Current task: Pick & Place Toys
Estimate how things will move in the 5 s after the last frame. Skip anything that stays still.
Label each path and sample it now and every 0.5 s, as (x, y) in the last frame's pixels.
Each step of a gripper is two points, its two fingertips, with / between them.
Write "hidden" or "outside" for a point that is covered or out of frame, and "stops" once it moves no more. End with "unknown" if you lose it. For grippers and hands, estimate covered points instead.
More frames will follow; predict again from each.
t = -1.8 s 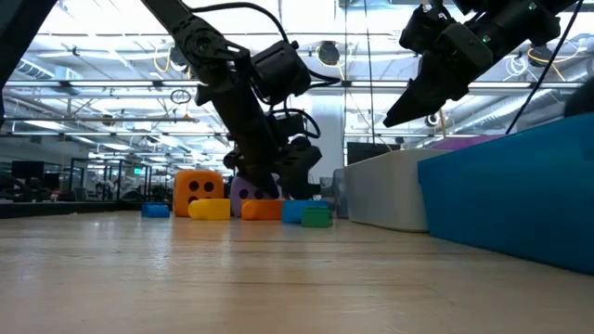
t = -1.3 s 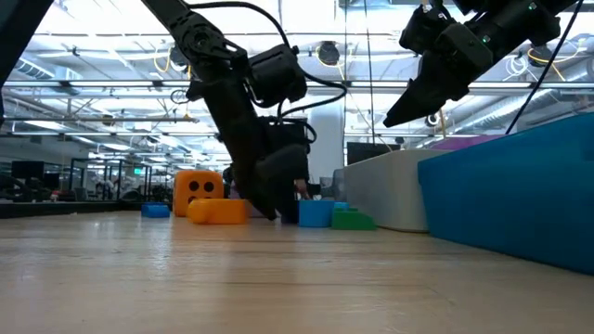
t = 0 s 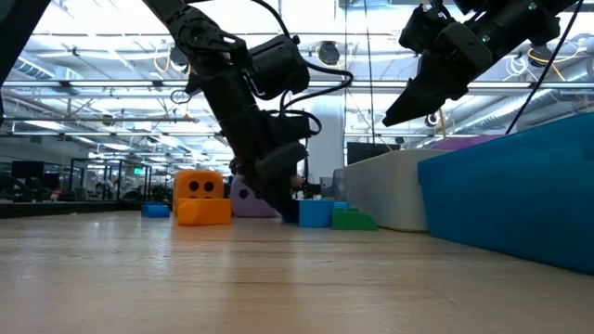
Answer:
dark blue block: (301, 212) (323, 155) (342, 110) (342, 110) (353, 110) (378, 125) (390, 148) hidden hidden hidden hidden
robot's left gripper: (288, 214)/(293, 215) (294, 168)/(299, 167) (322, 119)/(327, 114) (321, 120)/(326, 116) (320, 121)/(329, 112) (319, 122)/(330, 110) (319, 121)/(330, 110) (320, 121)/(331, 110) (321, 124)/(334, 116) (339, 192)/(351, 191) (327, 209)/(338, 210)
robot's right gripper: (393, 108)/(392, 117) (394, 109)/(392, 117) (366, 99)/(363, 111) (349, 99)/(346, 106) (353, 106)/(351, 108) (387, 112)/(387, 113) (395, 131)/(397, 132) (383, 119)/(388, 123) stops

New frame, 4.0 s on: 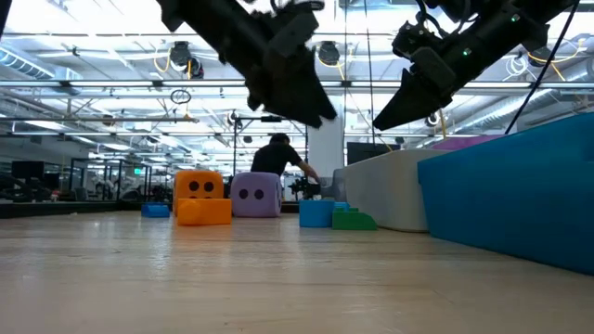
green block: (354, 219) (354, 219) (354, 219) (354, 219) (354, 219) (354, 219) (354, 219) (325, 219) (295, 218) (307, 218) (307, 220)
light blue block: (323, 213) (322, 213) (320, 213) (292, 213) (264, 213) (258, 212) stops
robot's left gripper: (321, 124)/(334, 116) (339, 192)/(351, 191) (327, 209)/(338, 210) (306, 211)/(308, 218) (320, 156)/(326, 153) (348, 188)/(354, 188) (354, 203)/(358, 202) (321, 219)/(322, 220) (300, 179)/(296, 179) (301, 217)/(300, 226) (304, 215)/(304, 214)

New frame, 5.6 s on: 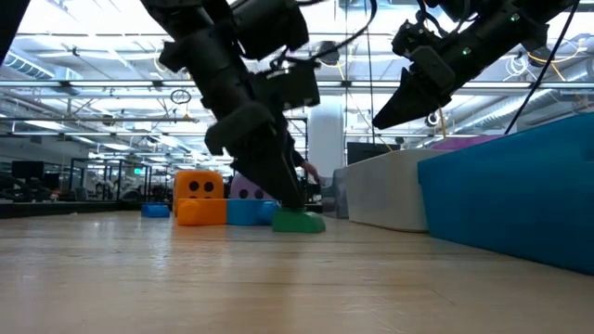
green block: (298, 221) (296, 218) (295, 216) (311, 177) (326, 134) (340, 124) (354, 121) (368, 118) hidden hidden hidden
robot's left gripper: (304, 200)/(301, 205) (301, 209)/(296, 213) (294, 212)/(290, 216) (302, 191)/(301, 191) (323, 126)/(326, 124) (326, 124)/(328, 122) (327, 123)/(330, 121) (330, 100)/(335, 92) (324, 91)/(331, 80) (281, 133)/(293, 126) (219, 187)/(233, 192)
robot's right gripper: (383, 118)/(387, 122) (383, 118)/(387, 122) (383, 118)/(387, 122) (383, 118)/(387, 122) (358, 101)/(355, 112) (340, 110)/(335, 120) (340, 115)/(339, 117) (371, 100)/(370, 102) (381, 130)/(382, 131) (376, 140)/(382, 144) (376, 140)/(382, 144)

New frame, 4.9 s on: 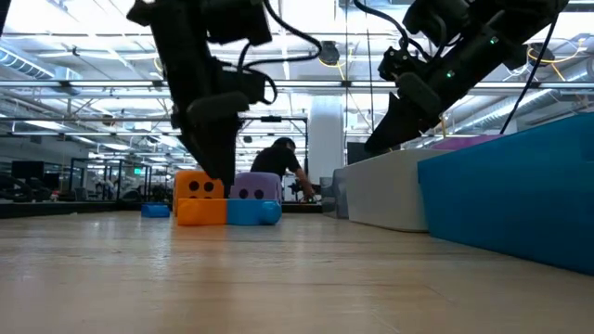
orange block: (204, 212) (199, 212) (228, 176) (257, 140) (287, 105) (286, 101) (279, 107) (288, 103) (309, 138) (326, 189) (329, 206)
light blue block: (253, 212) (253, 212) (258, 212) (263, 212) (268, 212) stops
robot's left gripper: (217, 179)/(231, 183) (193, 221)/(209, 226) (195, 225)/(203, 227) (222, 197)/(229, 196) (293, 124)/(300, 116) (301, 115)/(307, 106) (296, 119)/(303, 109) (302, 114)/(308, 105) (312, 73)/(318, 55) (310, 58)/(315, 36) (312, 78)/(320, 57)
robot's right gripper: (376, 140)/(382, 144) (376, 141)/(383, 145) (376, 140)/(382, 144) (366, 125)/(370, 130) (355, 94)/(354, 105) (323, 94)/(317, 110) (313, 96)/(310, 104) (315, 92)/(315, 93) (341, 82)/(340, 84) (356, 96)/(356, 96) (354, 93)/(354, 93)

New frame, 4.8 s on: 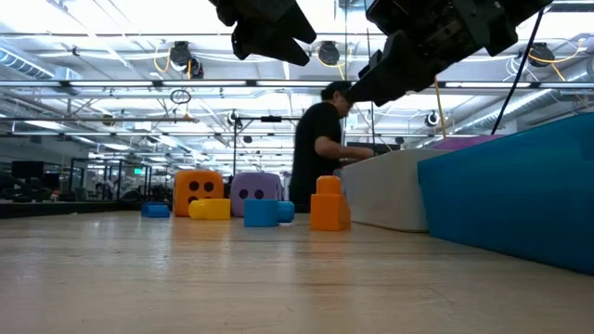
orange block: (329, 206) (328, 206) (327, 206) (340, 205) (355, 206) (357, 206) (355, 206) (353, 205) (331, 143) (329, 58) (334, 46)
robot's left gripper: (309, 60)/(314, 38) (331, 136)/(345, 124) (316, 194)/(339, 188) (323, 195)/(333, 192) (325, 194)/(330, 193) (345, 181)/(366, 178) (355, 187)/(372, 189) (357, 188)/(365, 189) (334, 123)/(339, 120) (329, 40)/(333, 33) (334, 29)/(339, 19)
robot's right gripper: (355, 93)/(354, 93) (347, 99)/(346, 99) (349, 94)/(349, 94) (350, 95)/(350, 95) (350, 95)/(349, 95) (350, 95)/(350, 96) (355, 103)/(355, 103) (356, 104)/(355, 104) (354, 100)/(353, 101) (354, 94)/(347, 98) (334, 96)/(333, 77)

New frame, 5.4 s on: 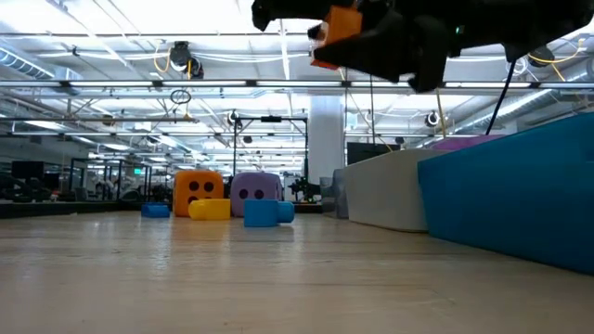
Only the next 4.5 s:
orange block: (338, 36) (342, 25) (342, 21) (341, 18) (340, 24) (345, 43) (351, 61) (367, 92) (384, 110) (389, 137)
robot's left gripper: (344, 11)/outside outside outside outside outside (339, 2)/outside (337, 28)/(351, 5) (329, 52)/(344, 36) (282, 55)/(292, 39) (227, 70)/(234, 53)
robot's right gripper: (327, 59)/(322, 45) (326, 35)/(322, 26) (326, 35)/(323, 26) (324, 34)/(323, 26) (325, 36)/(323, 29) (325, 38)/(324, 31) (335, 75)/(340, 60) (363, 119)/(369, 103) (374, 108)/(379, 105) (378, 132)/(383, 134)

